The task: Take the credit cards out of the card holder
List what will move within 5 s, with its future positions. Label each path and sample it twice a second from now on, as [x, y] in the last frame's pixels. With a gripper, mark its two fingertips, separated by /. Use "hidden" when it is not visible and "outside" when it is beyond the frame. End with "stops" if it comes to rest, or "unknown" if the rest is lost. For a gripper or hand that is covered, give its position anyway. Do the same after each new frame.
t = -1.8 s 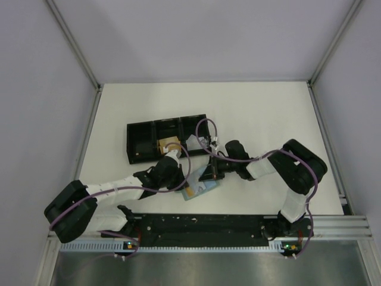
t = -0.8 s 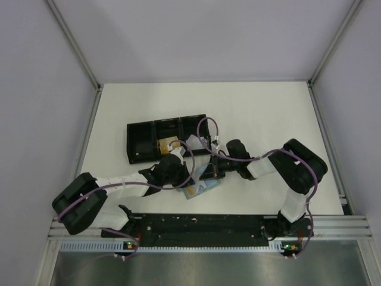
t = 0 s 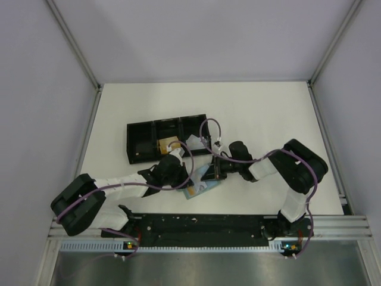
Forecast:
silver credit card: [199, 182] [201, 182] [205, 181] [204, 181] [208, 175] [210, 156] [202, 128] [198, 140] [197, 143] stops
robot's left gripper: [193, 184]/[193, 184] [193, 184]/[193, 184] [193, 184]/[193, 184] [193, 184]/[193, 184] [190, 185]/[190, 185] [170, 176]/[183, 176] [133, 153]/[155, 152] [120, 153]/[143, 152] [121, 152]/[144, 151] [138, 155]/[158, 157] [163, 183]/[180, 183]
robot's right gripper: [201, 179]/[201, 179] [203, 178]/[203, 178] [208, 177]/[208, 177] [205, 178]/[206, 179] [211, 174]/[211, 174] [217, 156]/[217, 156] [205, 128]/[205, 128] [198, 142]/[198, 142] [197, 144]/[198, 139] [202, 141]/[208, 128] [198, 181]/[206, 167]

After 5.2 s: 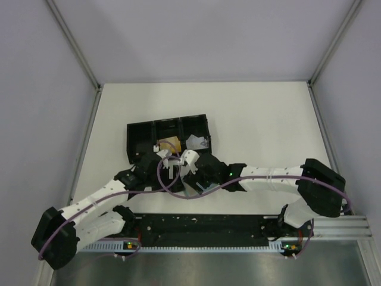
robot's left gripper: [169, 188]/[184, 188] [177, 191]/[177, 191] [177, 192]/[177, 192] [176, 192]/[176, 192] [175, 192]/[175, 192] [171, 188]/[176, 188] [179, 179]/[180, 179] [179, 186]/[179, 186] [180, 186]/[180, 186] [181, 183]/[181, 183] [182, 187]/[182, 187]
robot's right gripper: [191, 185]/[199, 172] [190, 190]/[198, 177] [189, 191]/[197, 178] [194, 183]/[200, 173] [204, 171]/[209, 165] [202, 168]/[209, 162] [188, 175]/[193, 171] [190, 181]/[194, 179] stops

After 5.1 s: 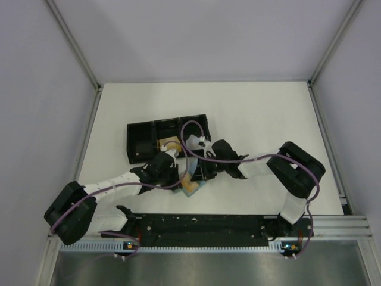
gold credit card: [189, 183] [190, 182] [192, 182] [194, 182] [196, 182] [196, 181] [197, 180] [200, 178] [203, 174] [208, 170] [210, 167]
robot's left gripper: [182, 187]/[182, 187] [182, 187]/[182, 187] [180, 189]/[180, 189] [189, 179]/[190, 179] [191, 185]/[191, 185] [191, 186]/[191, 186] [191, 186]/[191, 186] [190, 187]/[190, 187] [190, 188]/[190, 188] [187, 189]/[187, 189] [181, 168]/[194, 177]
robot's right gripper: [191, 180]/[193, 180] [195, 178]/[195, 178] [200, 177]/[200, 177] [200, 178]/[200, 178] [200, 177]/[200, 177] [198, 177]/[199, 177] [201, 176]/[201, 176] [204, 174]/[204, 174] [202, 176]/[202, 176] [211, 168]/[211, 168] [216, 163]/[216, 163]

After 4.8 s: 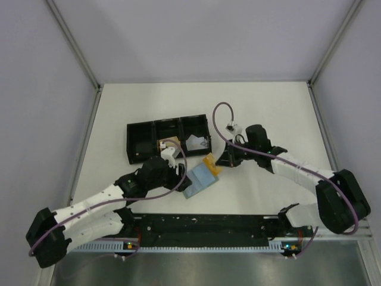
gold credit card: [212, 164] [208, 171] [204, 170] [201, 165] [178, 148] [175, 148] [171, 147] stops
robot's left gripper: [180, 178]/[191, 182] [184, 158]/[196, 174] [199, 171]/[202, 180] [197, 166]/[197, 166] [161, 146]/[161, 146] [170, 138]/[170, 138] [162, 139]/[173, 137] [167, 156]/[178, 156] [172, 186]/[179, 186] [175, 192]/[175, 192] [175, 191]/[175, 191]
robot's right gripper: [216, 163]/[216, 163] [211, 170]/[211, 170] [210, 176]/[210, 176] [209, 174]/[213, 163] [214, 167]/[226, 155] [214, 166]/[227, 153] [214, 167]/[227, 155] [201, 179]/[212, 165] [190, 190]/[199, 175] stops

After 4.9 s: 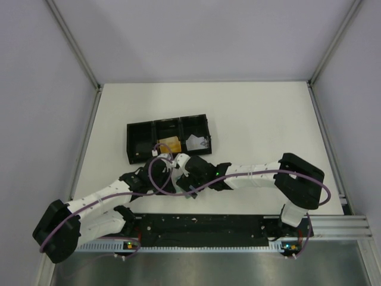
robot's left gripper: [175, 191]/[175, 191] [175, 191]/[175, 191] [174, 192]/[174, 192] [171, 183]/[176, 183] [182, 183]/[183, 183] [181, 188]/[181, 188] [182, 188]/[182, 188] [182, 188]/[182, 188] [181, 185]/[182, 185] [182, 188]/[182, 188] [182, 188]/[182, 188]
robot's right gripper: [188, 191]/[197, 176] [190, 184]/[197, 174] [212, 166]/[221, 158] [197, 168]/[203, 163] [191, 178]/[196, 175] [191, 181]/[194, 180] [192, 180]/[192, 180] [199, 177]/[199, 177] [196, 176]/[197, 176] [193, 179]/[195, 179] [190, 181]/[191, 181]

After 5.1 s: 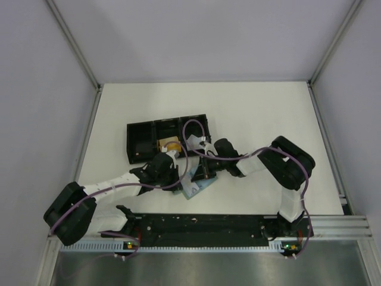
silver credit card: [190, 185] [193, 183] [193, 183] [193, 183] [194, 183] [197, 184] [197, 185] stops
robot's left gripper: [182, 188]/[182, 188] [182, 188]/[183, 188] [187, 183]/[188, 183] [188, 184]/[188, 184] [187, 187]/[187, 187] [190, 193]/[190, 193] [186, 192]/[186, 192] [193, 182]/[193, 182] [193, 185]/[193, 185] stops
robot's right gripper: [191, 181]/[191, 181] [195, 177]/[195, 177] [194, 179]/[194, 179] [195, 179]/[195, 179] [196, 178]/[196, 178] [199, 179]/[199, 179] [200, 180]/[200, 180] [200, 179]/[200, 179] [201, 179]/[201, 179] [202, 179]/[202, 179] [204, 177]/[204, 177]

